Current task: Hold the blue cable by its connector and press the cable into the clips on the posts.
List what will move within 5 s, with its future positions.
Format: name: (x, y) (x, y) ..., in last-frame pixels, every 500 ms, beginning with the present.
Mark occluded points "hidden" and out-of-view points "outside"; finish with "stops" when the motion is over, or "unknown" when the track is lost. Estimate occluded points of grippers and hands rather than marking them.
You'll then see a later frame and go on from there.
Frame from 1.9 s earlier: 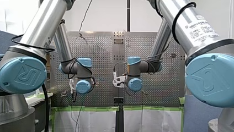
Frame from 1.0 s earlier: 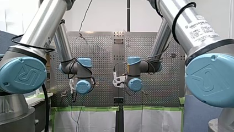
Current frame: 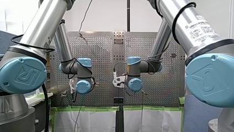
blue cable: (83, 98) (82, 100) (81, 103) (81, 104) (82, 104) (83, 100) (82, 92) (82, 84) (79, 75) (73, 69) (67, 66)
robot's left gripper: (92, 80) (91, 82) (90, 91) (90, 91) (90, 91) (95, 84) (92, 75) (90, 64) (87, 52) (81, 43) (78, 40)
robot's right gripper: (125, 78) (125, 78) (125, 78) (126, 81) (128, 94) (126, 89) (122, 74) (118, 56) (118, 44) (117, 48) (113, 42)

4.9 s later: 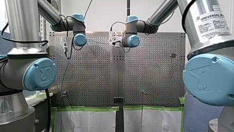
blue cable: (68, 66) (66, 64) (65, 63) (63, 62) (63, 61) (63, 60) (62, 60) (62, 60) (62, 61) (63, 61) (65, 61)
robot's left gripper: (78, 41) (77, 39) (76, 33) (74, 35) (74, 36) (73, 35) (72, 37) (71, 38) (72, 38) (73, 38) (74, 38)
robot's right gripper: (114, 43) (112, 38) (110, 35) (108, 36) (107, 38) (106, 35) (105, 37) (106, 37) (106, 39) (109, 41) (111, 40)

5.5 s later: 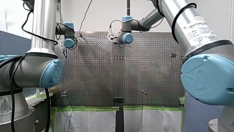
blue cable: (66, 61) (67, 61) (67, 61) (68, 61) (70, 61) (71, 61) stops
robot's left gripper: (75, 40) (74, 40) (74, 41) (74, 43) (77, 40) (76, 37) (78, 36) (77, 38) (78, 35) stops

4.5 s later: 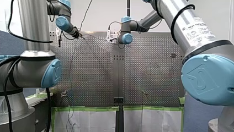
robot's left gripper: (77, 35) (78, 34) (82, 33) (85, 32) (87, 34) (93, 35) (93, 37) (90, 37) (89, 37) (90, 36) (91, 38)

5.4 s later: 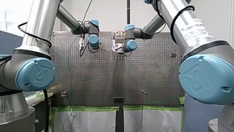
blue cable: (69, 58) (71, 56) (74, 55) (77, 56) (80, 57) (83, 58) (88, 61) (93, 63) (98, 65) (101, 66) (102, 67)
robot's left gripper: (95, 46) (101, 54) (104, 65) (108, 73) (112, 77) (116, 81) (120, 83) (126, 89) (127, 94) (129, 96) (130, 96)
robot's right gripper: (119, 51) (123, 61) (128, 67) (137, 72) (140, 77) (144, 89) (151, 102) (155, 102) (163, 100) (171, 98) (170, 96)

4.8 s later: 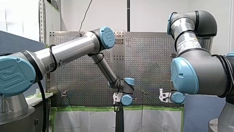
robot's left gripper: (129, 96) (130, 95) (133, 95) (135, 99) (135, 97) (136, 98) (138, 95) (137, 94) (135, 94) (135, 94) (132, 96)
robot's right gripper: (171, 97) (168, 96) (170, 95) (171, 95) (172, 95) (173, 98) (173, 96) (171, 95) (168, 92) (167, 91) (167, 88)

